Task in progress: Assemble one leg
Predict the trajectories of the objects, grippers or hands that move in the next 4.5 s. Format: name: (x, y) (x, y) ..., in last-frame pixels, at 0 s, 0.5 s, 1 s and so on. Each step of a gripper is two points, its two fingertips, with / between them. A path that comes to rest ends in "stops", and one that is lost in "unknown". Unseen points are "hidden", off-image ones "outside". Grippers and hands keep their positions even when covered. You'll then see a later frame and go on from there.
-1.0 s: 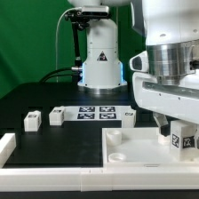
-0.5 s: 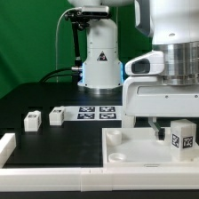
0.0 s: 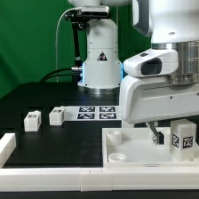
white table leg with markers: (183, 141) (183, 141) (181, 141) (183, 141) (183, 141) (183, 141) (183, 141) (183, 141) (179, 141) (176, 141)
white square tabletop: (150, 149) (150, 149) (150, 149) (150, 150) (150, 150) (150, 150) (150, 150) (150, 150) (146, 149) (143, 149)
gripper: (162, 142)/(197, 137) (172, 141)/(187, 138) (172, 139)/(189, 140) (177, 137)/(189, 142) (178, 136)/(190, 143) (169, 136)/outside (165, 140)/outside (168, 141)/(197, 138) (174, 140)/(191, 139) (163, 139)/(179, 142)

